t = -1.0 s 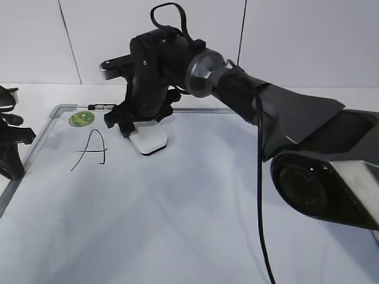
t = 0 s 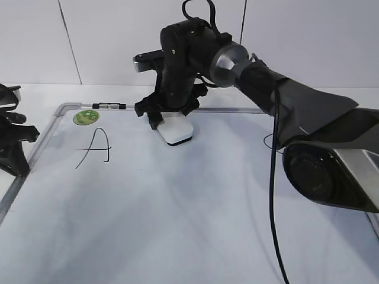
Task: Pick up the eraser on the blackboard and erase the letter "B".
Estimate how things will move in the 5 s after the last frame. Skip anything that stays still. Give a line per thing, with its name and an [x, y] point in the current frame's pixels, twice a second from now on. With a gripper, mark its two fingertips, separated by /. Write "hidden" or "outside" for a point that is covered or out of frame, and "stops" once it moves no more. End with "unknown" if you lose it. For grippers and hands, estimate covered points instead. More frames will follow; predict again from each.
white board eraser: [173, 127] [158, 135] [146, 140] [160, 137] [192, 151] [275, 163] [342, 163] [351, 160] [342, 166] [338, 169] [338, 171]
right gripper: [154, 129]/[185, 117] [138, 138]/[171, 125] [125, 143]/[158, 129] [137, 142]/[172, 126] [166, 157]/[205, 139] [248, 165]/[292, 154] [315, 161]/[362, 159] [325, 159]/[371, 156] [317, 165]/[361, 163] [314, 171]/[360, 168] [316, 175]/[361, 172]

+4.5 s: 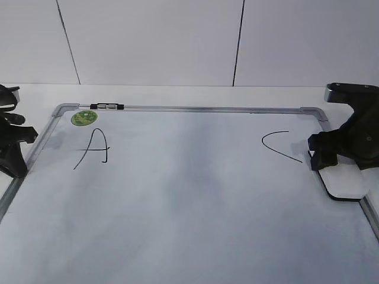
left gripper: [23, 178]/[14, 178] [23, 178]/[14, 178] [23, 178]/[14, 178] [23, 179]/[14, 179] [23, 179]/[14, 179] [24, 169]/[6, 171] [17, 156]/[0, 159] outside outside outside outside
right gripper: [314, 170]/[359, 167] [316, 175]/[361, 172] [317, 179]/[363, 177] [321, 176]/[363, 176] [330, 160]/[373, 160] [333, 148]/[375, 149] [339, 124]/[378, 124] outside outside outside outside

